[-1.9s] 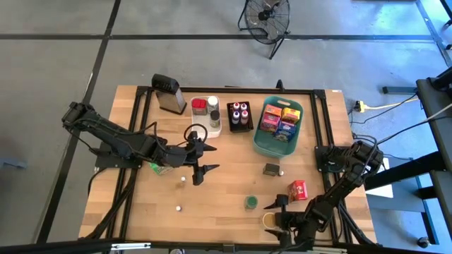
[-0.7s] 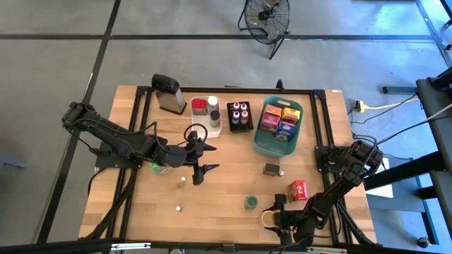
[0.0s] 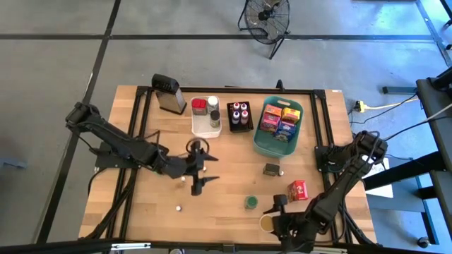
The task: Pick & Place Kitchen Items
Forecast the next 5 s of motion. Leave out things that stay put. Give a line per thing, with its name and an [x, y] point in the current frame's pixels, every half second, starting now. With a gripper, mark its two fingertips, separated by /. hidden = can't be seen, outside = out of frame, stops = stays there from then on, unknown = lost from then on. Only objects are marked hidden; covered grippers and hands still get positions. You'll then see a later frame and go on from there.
spice jar with wooden lid: [267, 222] [259, 222] [250, 214] [243, 207] [240, 204] stops
robot's left gripper: [219, 161]/[219, 177] [230, 180]/[229, 197] [235, 196]/[233, 214] [238, 195]/[236, 214] [239, 193]/[238, 211] [240, 193]/[238, 211] [240, 194]/[237, 213] [242, 189]/[240, 209] stops
robot's right gripper: [265, 228]/[263, 213] [262, 229]/[258, 213] [251, 216]/[249, 201] [245, 209]/[242, 194] [240, 206]/[237, 190] stops

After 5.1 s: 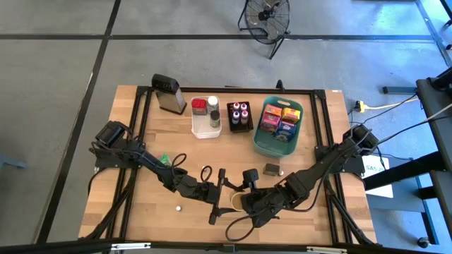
spice jar with wooden lid: [239, 201] [239, 199] [239, 194] [230, 169] [208, 124] [197, 114] [196, 112] [197, 112] [199, 112] stops
robot's left gripper: [245, 190]/[242, 207] [245, 190]/[243, 207] [245, 188]/[243, 205] [233, 161]/[236, 178] [208, 112]/[215, 126] [197, 108]/[203, 119] [196, 104]/[201, 115] [199, 104]/[202, 114] [200, 105]/[203, 115] stops
robot's right gripper: [238, 206]/[235, 191] [238, 208]/[235, 188] [245, 199]/[246, 178] [260, 197]/[263, 176] [264, 197]/[267, 177] [262, 180]/[267, 161] [257, 163]/[263, 146] [256, 158]/[262, 141] [255, 154]/[262, 137] stops

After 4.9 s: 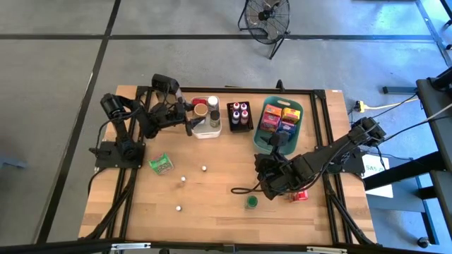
robot's left gripper: [202, 107]/[206, 117] [202, 106]/[206, 117] [202, 107]/[206, 118] [202, 107]/[206, 118] [202, 108]/[206, 118] [202, 108]/[205, 118] [202, 108]/[205, 119] [202, 107]/[206, 119] [201, 104]/[206, 116] [198, 102]/[201, 116] [201, 113]/[202, 128]

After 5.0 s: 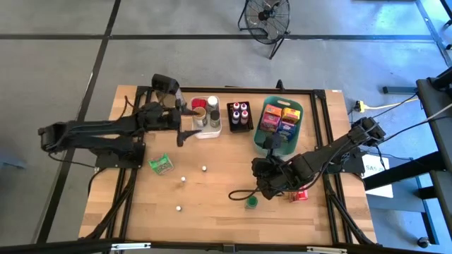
robot's left gripper: [201, 114]/[202, 130] [199, 136]/[197, 153] [198, 151]/[195, 168] [198, 159]/[196, 175] [206, 164]/[203, 178] [207, 161]/[204, 174] [207, 163]/[204, 175] stops
robot's right gripper: [252, 161]/[256, 143] [253, 162]/[256, 144] [255, 168]/[258, 150] [254, 172]/[257, 153] [255, 178]/[258, 159] stops

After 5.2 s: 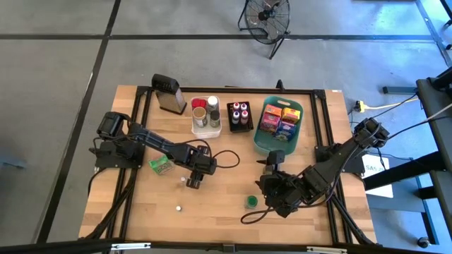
robot's left gripper: [207, 167]/[204, 174] [206, 168]/[205, 174] [208, 166]/[207, 169] [215, 154]/[213, 157] [231, 128]/[230, 131] [240, 126]/[239, 128] [239, 125]/[239, 128] [238, 123]/[237, 126] [236, 125]/[235, 128] stops
robot's right gripper: [256, 181]/[257, 161] [256, 181]/[257, 161] [257, 182]/[258, 162] [263, 190]/[265, 170] [270, 190]/[273, 171] stops

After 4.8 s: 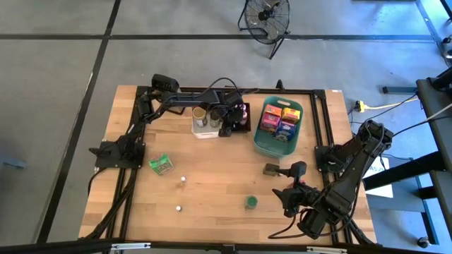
robot's left gripper: [235, 125]/[234, 129] [235, 124]/[234, 129] [235, 123]/[234, 129] [234, 121]/[233, 127] [218, 134]/[218, 141] [211, 132]/[212, 139] [215, 140]/[215, 147] [216, 144]/[216, 151] stops
robot's right gripper: [273, 189]/[276, 170] [273, 189]/[276, 170] [274, 190]/[276, 171] [275, 192]/[276, 173] [277, 188]/[277, 169] [278, 186]/[277, 167] [278, 183]/[280, 165] [278, 181]/[281, 163] [275, 179]/[278, 162] stops

